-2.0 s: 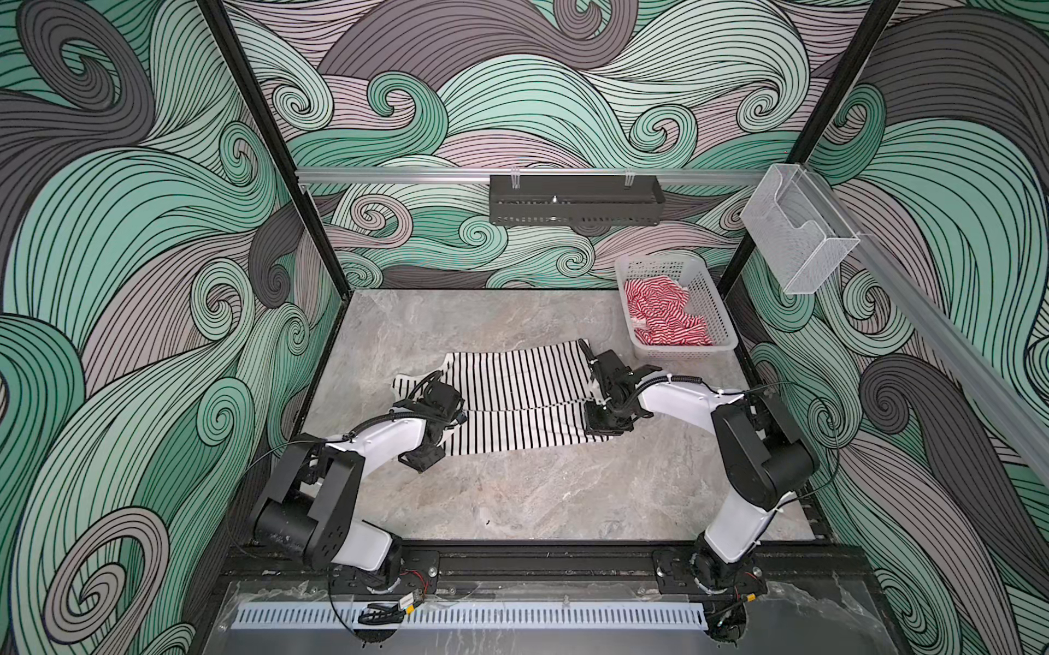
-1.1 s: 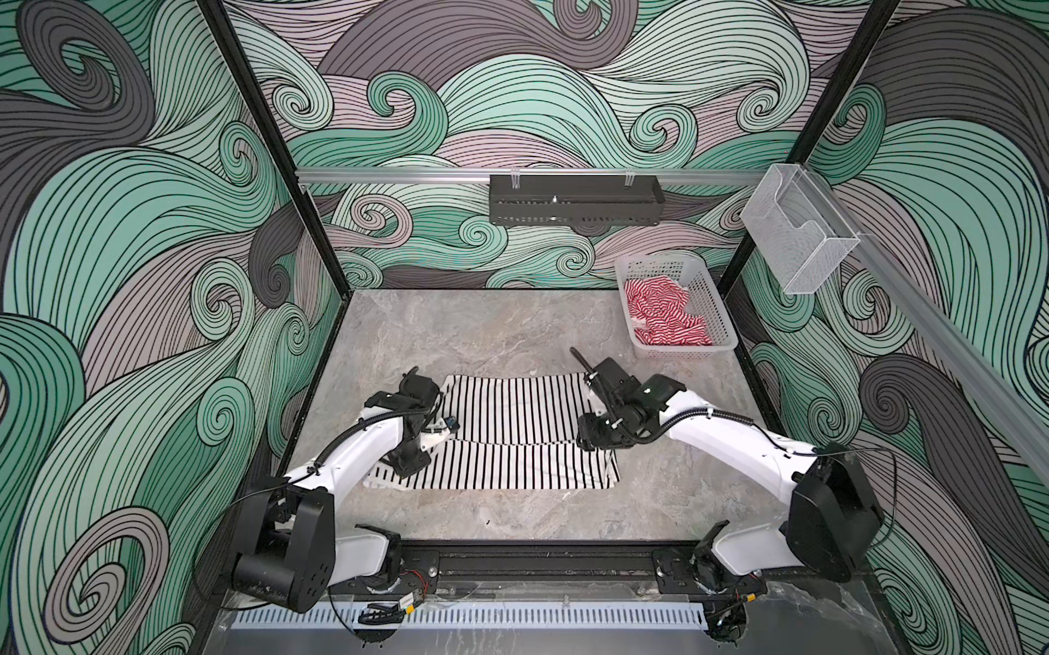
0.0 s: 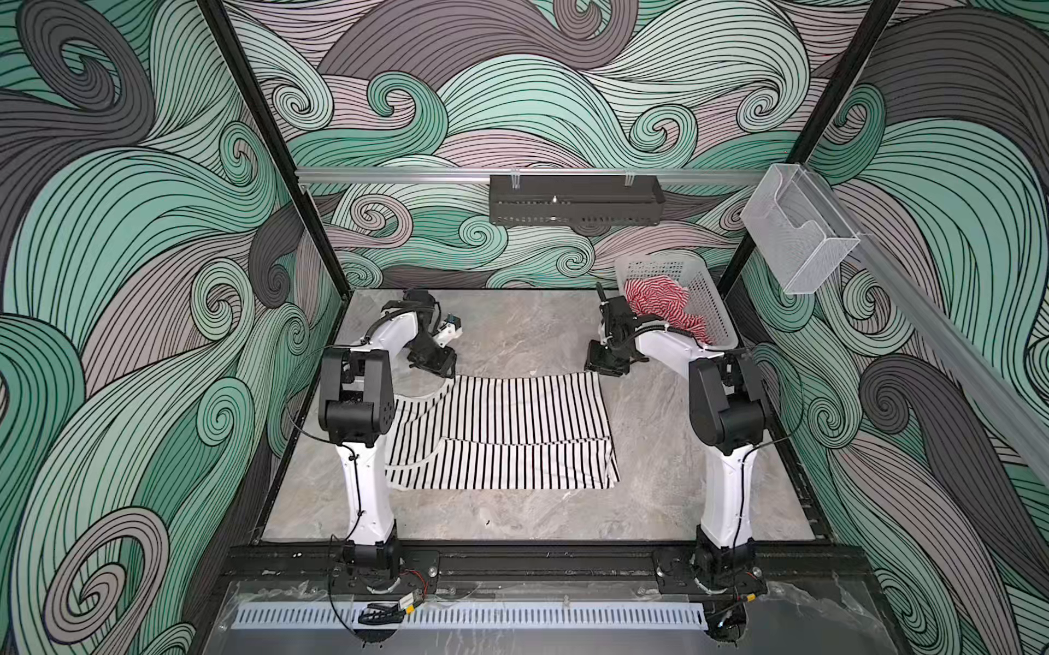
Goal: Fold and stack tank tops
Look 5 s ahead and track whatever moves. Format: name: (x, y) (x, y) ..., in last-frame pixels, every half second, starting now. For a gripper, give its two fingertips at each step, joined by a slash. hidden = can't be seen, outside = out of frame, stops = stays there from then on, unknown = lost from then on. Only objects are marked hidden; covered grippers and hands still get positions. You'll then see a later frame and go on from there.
robot's left gripper: (440, 370)/(454, 376) (444, 372)/(458, 376) (446, 375)/(460, 378) (455, 375)/(456, 376) (453, 377)/(454, 377) (448, 400)/(449, 401) (443, 427)/(444, 427) (420, 437)/(436, 444) (398, 414)/(417, 422) (384, 418)/(403, 425) (389, 399)/(408, 405)
robot's right gripper: (586, 368)/(600, 371) (589, 367)/(593, 368) (591, 367)/(591, 367) (591, 366)/(591, 366) (601, 377)/(602, 377) (609, 391)/(609, 391) (604, 425)/(605, 425) (605, 428)/(614, 429) (581, 420)/(587, 421) (591, 433)/(597, 434) (594, 426)/(602, 427)

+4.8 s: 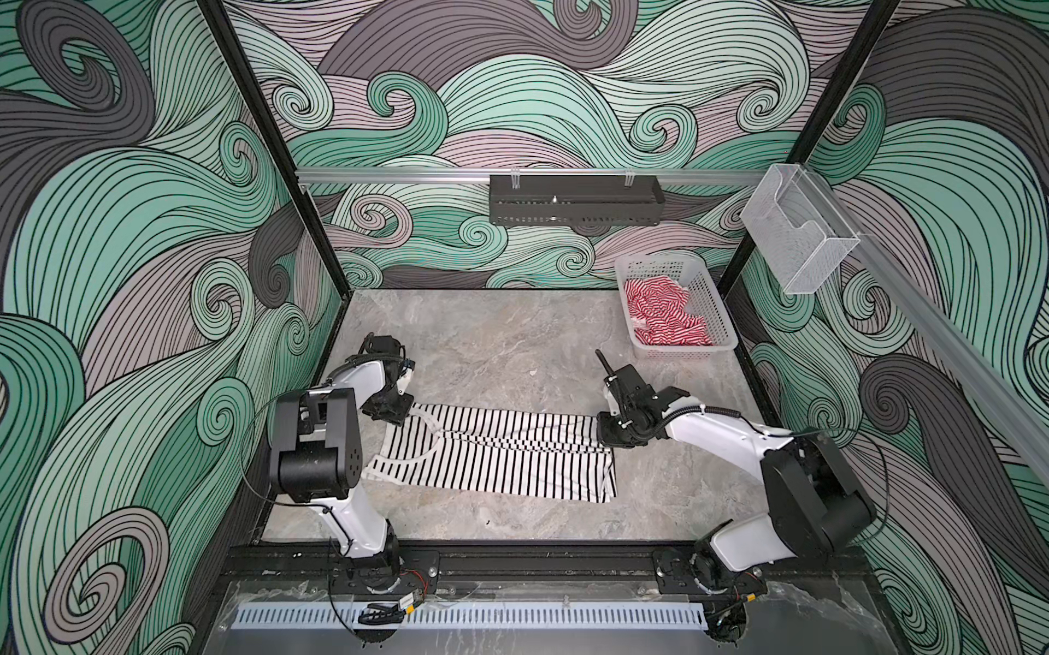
black-and-white striped tank top: (498, 452) (498, 453) (503, 437) (509, 413) (514, 401) (515, 403) (516, 400) (515, 386) stops
robot's left gripper: (381, 414)/(400, 421) (436, 419)/(451, 428) (449, 443)/(461, 455) (465, 365)/(475, 378) (470, 321)/(481, 334) (458, 371)/(470, 385) (460, 372)/(471, 386) (470, 348)/(481, 362) (456, 391)/(470, 407) (454, 424)/(468, 442) (466, 440)/(477, 461)
robot's right gripper: (599, 439)/(607, 439) (583, 423)/(591, 424) (583, 426)/(591, 426) (584, 436)/(593, 437) (547, 465)/(556, 463) (569, 441)/(580, 441) (559, 457)/(566, 457) (553, 469)/(568, 467) (550, 466)/(567, 469) (538, 466)/(548, 469) (551, 472)/(552, 472)

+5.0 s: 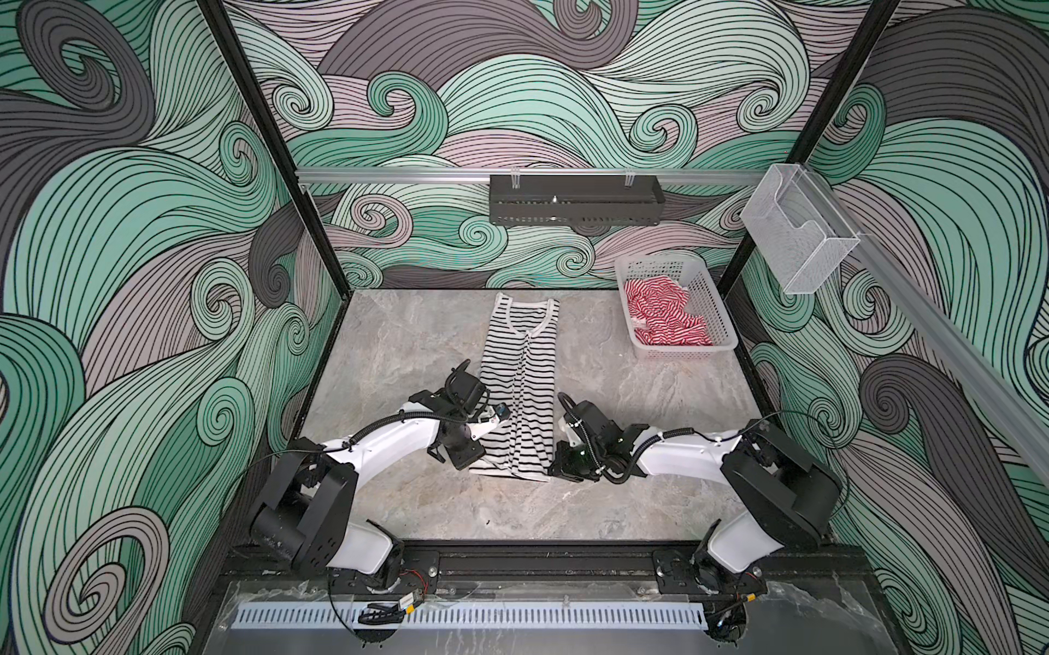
black-and-white striped tank top: (516, 388) (523, 388) (524, 387) (526, 385) (529, 384) (529, 372) (529, 364) (529, 362) (529, 362) (523, 357) (521, 354)
robot's left gripper: (466, 438)/(477, 460) (485, 447)/(493, 470) (487, 457)/(492, 476) (505, 464)/(506, 465) (513, 464)/(514, 465) (504, 377)/(504, 377) (495, 358)/(496, 359) (486, 352)/(495, 361) (497, 358)/(504, 365) (481, 355)/(490, 363) (478, 388)/(488, 403)
robot's right gripper: (549, 473)/(550, 473) (560, 463)/(561, 464) (564, 456)/(565, 456) (570, 452)/(571, 452) (584, 433)/(584, 433) (561, 381)/(561, 381) (562, 359)/(564, 360) (562, 342)/(571, 346) (553, 374)/(555, 375) (554, 369)/(566, 373) (557, 400)/(572, 406)

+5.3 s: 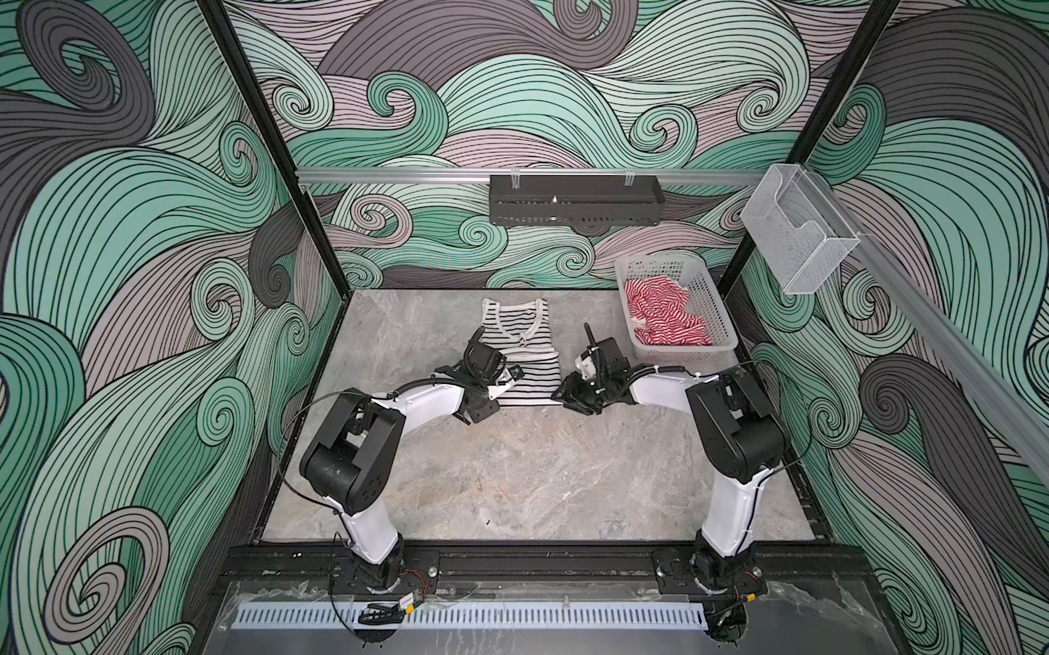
black-and-white striped tank top: (521, 354) (521, 354) (521, 355) (521, 355) (523, 355) (531, 365) (531, 365) (535, 378) (541, 400) (547, 422) (545, 431)
robot's left gripper: (478, 391)/(488, 407) (480, 389)/(489, 406) (484, 397)/(493, 420) (487, 389)/(494, 407) (495, 410)/(496, 415) (503, 420)/(506, 432) (501, 411)/(505, 428) (503, 409)/(505, 422) (506, 423)/(507, 424) (530, 465)/(530, 466) (546, 453)/(546, 453)
robot's right gripper: (552, 398)/(563, 405) (552, 400)/(554, 403) (554, 403)/(554, 404) (555, 403)/(555, 403) (561, 394)/(562, 394) (568, 405)/(568, 406) (567, 409)/(567, 409) (568, 408)/(568, 408) (569, 409)/(570, 409) (590, 428)/(590, 428) (592, 401)/(593, 402)

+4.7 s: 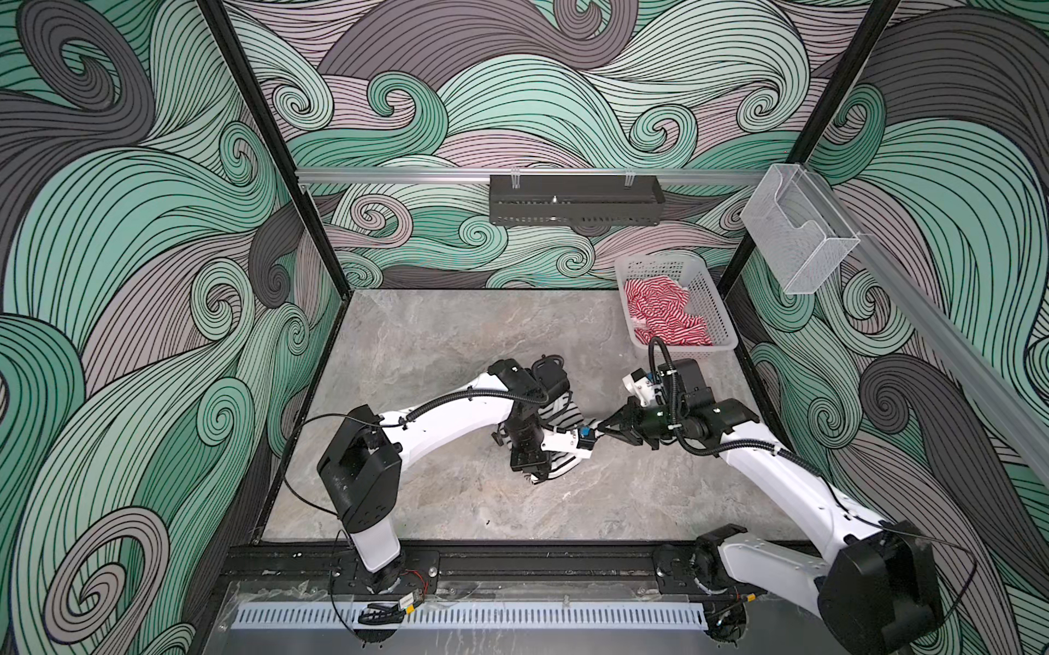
black-and-white striped tank top: (549, 431) (542, 431) (534, 427) (528, 422) (527, 422) (525, 421) (523, 419) (522, 418) (502, 411) (460, 398) (443, 393)
robot's left gripper: (544, 476)/(544, 477) (533, 437)/(533, 437) (504, 430)/(504, 430) (490, 430)/(490, 431) (474, 419)/(479, 424) (467, 417)/(472, 422) (487, 395)/(492, 402) (493, 431)/(497, 438) (452, 409)/(457, 415) (412, 370)/(419, 374) (481, 385)/(487, 391)
robot's right gripper: (599, 428)/(599, 429) (578, 387)/(578, 388) (543, 376)/(544, 377) (532, 367)/(541, 371) (521, 386)/(522, 386) (514, 384)/(514, 384) (526, 376)/(530, 377) (540, 401)/(544, 402) (538, 404)/(543, 404) (525, 393)/(530, 394) (527, 399)/(534, 400)

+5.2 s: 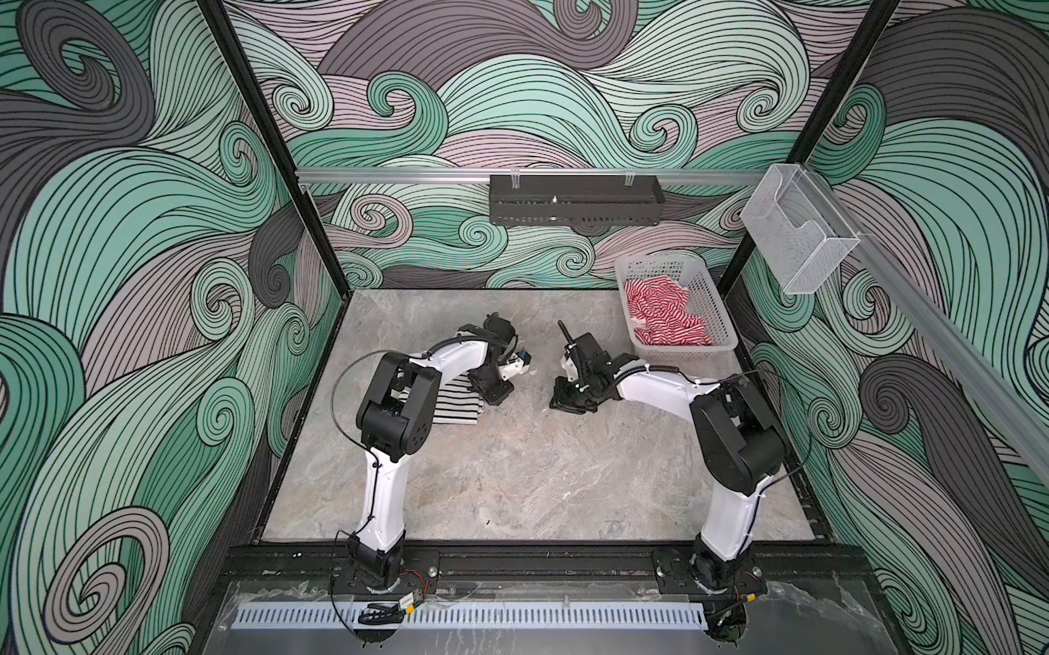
black-and-white striped tank top: (443, 393) (426, 393) (393, 393) (380, 391) (367, 390) stops
red-and-white striped tank top: (664, 313) (664, 313) (664, 313) (664, 313) (664, 313) (664, 313) (664, 314) (665, 315) (665, 316) (636, 313) (608, 308)
robot's left gripper: (493, 397)/(499, 403) (462, 396)/(468, 401) (428, 395)/(435, 400) (408, 394)/(415, 398) (412, 390)/(419, 393) (454, 388)/(461, 393) (455, 402)/(462, 406) (457, 403)/(464, 407) (457, 403)/(465, 408) (461, 404)/(468, 409) (457, 395)/(464, 400)
robot's right gripper: (550, 406)/(557, 408) (557, 404)/(564, 406) (559, 402)/(567, 404) (563, 398)/(573, 401) (592, 358)/(614, 366) (653, 331)/(683, 342) (656, 325)/(682, 337) (657, 331)/(665, 334) (671, 316)/(672, 317) (660, 268)/(662, 268) (559, 318)/(560, 318)

